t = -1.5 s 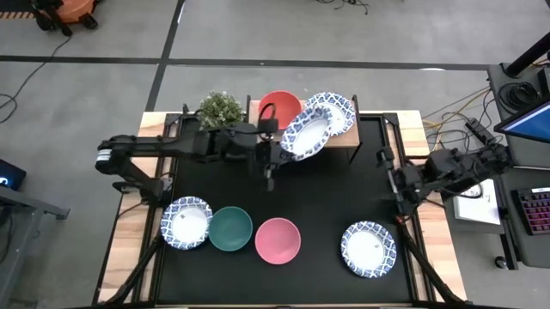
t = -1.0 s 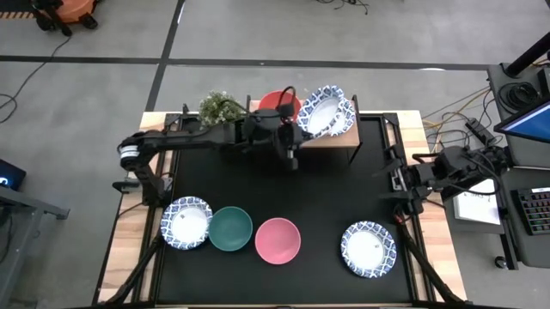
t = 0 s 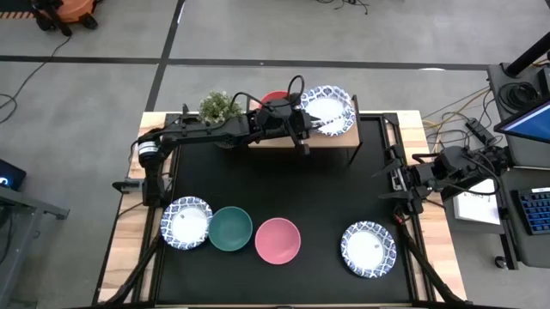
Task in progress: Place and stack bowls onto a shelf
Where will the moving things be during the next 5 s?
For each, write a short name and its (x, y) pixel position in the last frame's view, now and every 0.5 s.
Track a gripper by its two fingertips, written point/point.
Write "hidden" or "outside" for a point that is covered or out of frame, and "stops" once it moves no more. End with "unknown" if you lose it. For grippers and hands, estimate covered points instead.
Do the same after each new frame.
left gripper: (321, 118)/(323, 126) (309, 122)/(310, 132) (297, 125)/(297, 138) (279, 142)/(279, 153) (258, 152)/(258, 162) (249, 154)/(249, 163) (247, 155)/(247, 164) (245, 156)/(247, 165) (243, 168)/(242, 177) (239, 188)/(234, 197) (235, 209)/(226, 216)
right gripper: (372, 176)/(378, 197) (364, 167)/(367, 183) (356, 157)/(356, 169) (331, 151)/(331, 156) (310, 129)/(311, 132) (306, 116)/(307, 119) (307, 114)/(308, 117) (309, 114)/(310, 117) (313, 127)/(314, 130) (319, 150)/(320, 152) (325, 172)/(326, 174)

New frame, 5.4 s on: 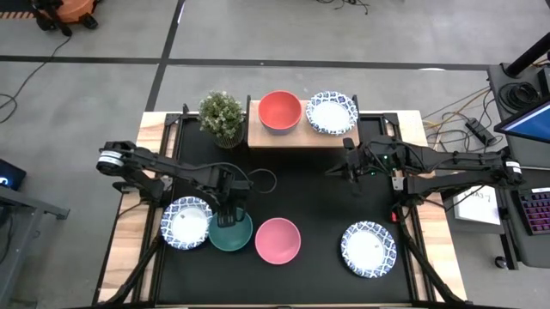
green bowl: (230, 228) (230, 228) (249, 211) (266, 147) (271, 117) (275, 108) (279, 108) stops
left gripper: (232, 211)/(224, 221) (227, 214)/(224, 217) (242, 192)/(240, 196) (252, 132)/(250, 135) (258, 104)/(255, 106) (260, 96)/(256, 100) (256, 96)/(249, 106) (252, 106)/(245, 117) (248, 130)/(244, 137) (241, 142)/(239, 148) (241, 142)/(239, 148)
right gripper: (325, 172)/(326, 174) (325, 173)/(326, 175) (330, 176)/(331, 179) (330, 176)/(331, 179) (332, 177)/(333, 179) (330, 174)/(331, 177) (323, 161)/(323, 163) (309, 141)/(310, 143) (287, 110)/(287, 113) (271, 83)/(272, 86) (273, 82)/(274, 84)

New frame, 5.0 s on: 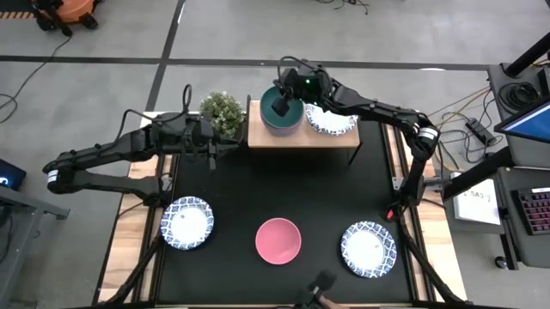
left gripper: (241, 142)/(239, 148) (247, 143)/(246, 148) (247, 143)/(247, 148) (247, 143)/(247, 148) (247, 143)/(247, 148) (248, 147)/(247, 152) (250, 158)/(249, 163) (252, 168)/(251, 174) (253, 174)/(252, 180) stops
right gripper: (273, 82)/(274, 84) (263, 82)/(264, 85) (260, 89)/(260, 92) (258, 94)/(259, 96) (255, 103)/(256, 106) (267, 124)/(269, 127) (299, 161)/(305, 166) (331, 198)/(340, 205) (351, 222)/(362, 231) (353, 225)/(363, 234) (357, 226)/(363, 232)

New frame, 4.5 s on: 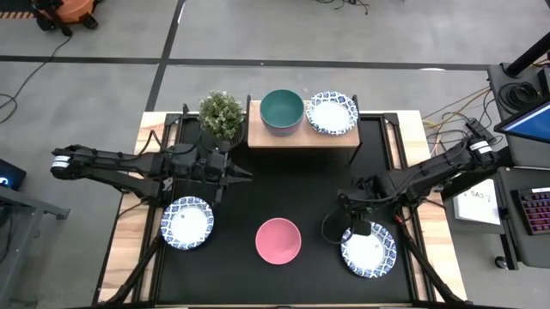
blue patterned plate: (369, 249) (363, 248) (358, 246) (340, 236) (323, 150) (332, 113) stops
right gripper: (353, 225)/(363, 234) (357, 226)/(363, 232) (360, 226)/(364, 230) (353, 217)/(356, 220) (344, 138)/(346, 141) (353, 102)/(354, 104) (351, 97)/(353, 99) (347, 93)/(355, 102) (344, 99)/(351, 108) (329, 135)/(333, 140) (324, 169)/(326, 173)

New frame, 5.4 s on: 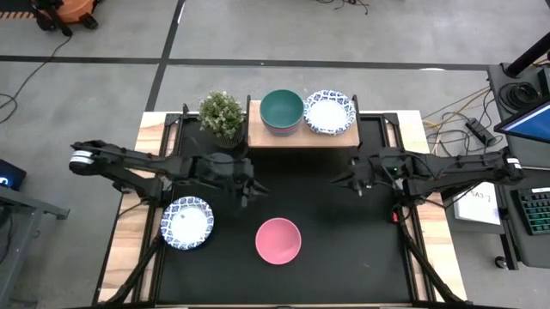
pink bowl: (278, 241) (278, 241) (278, 241) (278, 242) (278, 243) (278, 245) (279, 197) (272, 116) (274, 100) (279, 103) (280, 103)
left gripper: (271, 191)/(267, 196) (272, 201)/(265, 208) (273, 212)/(263, 221) (272, 220)/(263, 229) (270, 224)/(264, 229) (268, 227)/(265, 230) (266, 181)/(263, 184) (257, 105)/(254, 108) (258, 90)/(256, 93) (263, 91)/(260, 94) (270, 88)/(264, 93)
right gripper: (330, 181)/(333, 185) (333, 181)/(338, 185) (335, 181)/(342, 185) (337, 181)/(345, 185) (337, 181)/(345, 185) (337, 181)/(345, 185) (337, 181)/(345, 185) (337, 181)/(345, 185) (337, 181)/(345, 185) (337, 181)/(344, 185) (334, 180)/(340, 184)

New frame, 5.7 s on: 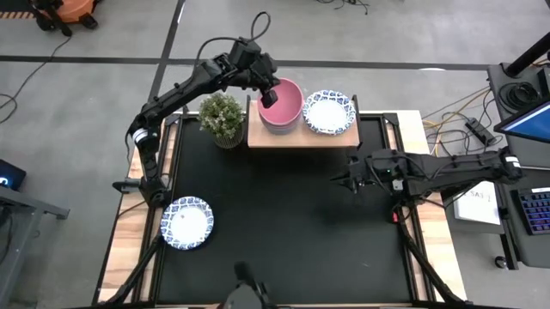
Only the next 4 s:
left gripper: (280, 82)/(269, 92) (274, 78)/(265, 90) (259, 105)/(256, 109) (244, 123)/(242, 127) (237, 127)/(235, 131) (229, 131)/(227, 136) (231, 164)/(226, 168) (221, 206)/(209, 208) (218, 227)/(204, 224)
right gripper: (329, 179)/(333, 183) (318, 167)/(320, 171) (302, 119)/(303, 122) (275, 85)/(276, 88) (271, 85)/(272, 87) (267, 84)/(268, 87) (283, 117)/(284, 120) (304, 159)/(306, 162) (310, 169)/(311, 172)

